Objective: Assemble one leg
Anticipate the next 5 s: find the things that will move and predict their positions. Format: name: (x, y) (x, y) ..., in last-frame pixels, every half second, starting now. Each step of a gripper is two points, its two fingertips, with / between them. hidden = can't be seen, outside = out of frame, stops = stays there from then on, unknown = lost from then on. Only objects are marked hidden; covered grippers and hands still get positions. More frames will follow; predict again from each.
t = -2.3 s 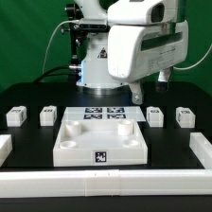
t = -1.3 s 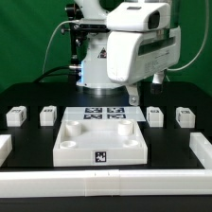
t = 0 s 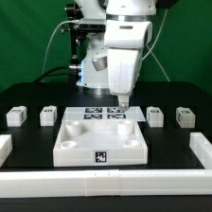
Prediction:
white square tabletop: (100, 142) (100, 142) (100, 142) (100, 142) (100, 142) (100, 142) (100, 141) (105, 142) (124, 148) (148, 153) (156, 155)
gripper: (124, 109)/(127, 98) (118, 113)/(118, 101) (115, 116)/(112, 104) (105, 126)/(104, 112) (109, 130)/(107, 116) (107, 127)/(106, 119) (107, 124)/(107, 122) (107, 124)/(107, 122) (130, 130)/(130, 128) (150, 135)/(150, 133) (158, 135)/(158, 133)

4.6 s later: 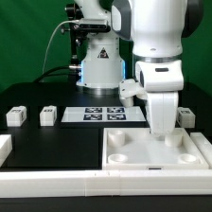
white square tabletop: (152, 154) (156, 155) stops
gripper: (153, 135)/(152, 133) (158, 135)/(157, 133) (158, 142)/(153, 128) (157, 128)/(154, 115) (150, 113)/(151, 102) (146, 113)/(156, 103) (148, 109)/(174, 104) (167, 108)/(196, 106) (172, 110)/(201, 107) (171, 108)/(199, 105) (171, 110)/(199, 108)

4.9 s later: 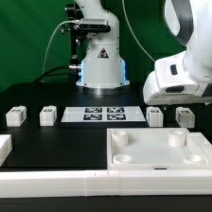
white table leg with tags: (185, 117) (185, 117) (185, 117) (185, 117) (185, 117) (183, 113) (178, 102) (176, 96) (179, 98) (180, 101) (178, 99)
gripper: (171, 109)/(199, 107) (174, 115)/(202, 113) (174, 116)/(201, 114) (172, 119)/(199, 117) (173, 120)/(198, 118) (179, 119)/(191, 118) (177, 111)/(189, 110) (167, 88)/(180, 88) (171, 95)/(185, 94) (174, 99)/(188, 97) (171, 93)/(186, 91)

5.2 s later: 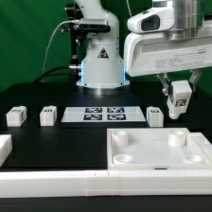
white table leg with tags: (179, 99) (181, 102) (184, 104) (187, 106) (184, 110) (191, 119) (194, 121) (193, 129) (195, 132) (196, 138) (196, 138)
gripper: (172, 94)/(187, 92) (173, 94)/(188, 92) (174, 96)/(189, 94) (178, 98)/(194, 96) (174, 101)/(191, 99) (180, 108)/(197, 106) (184, 110)/(201, 108) (183, 117)/(200, 115) (186, 122)/(202, 120) (187, 128)/(203, 126) (186, 128)/(204, 125)

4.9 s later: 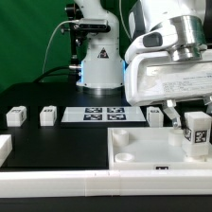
gripper: (187, 128)/(203, 125) (177, 129)/outside (178, 124)/outside (180, 127)/outside (174, 132)/(210, 125) (188, 129)/outside (193, 128)/(210, 125) (191, 127)/(210, 126) (191, 126)/(209, 129) (201, 125)/outside (195, 123)/outside

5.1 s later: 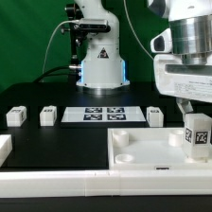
gripper: (193, 123)/outside (180, 128)/outside (176, 132)/outside (186, 130)/(204, 127) (185, 129)/(204, 128) (186, 128)/(203, 130) (191, 126)/(202, 131) (189, 125)/(205, 134) (177, 127)/outside (172, 131)/outside (172, 133)/(210, 127)

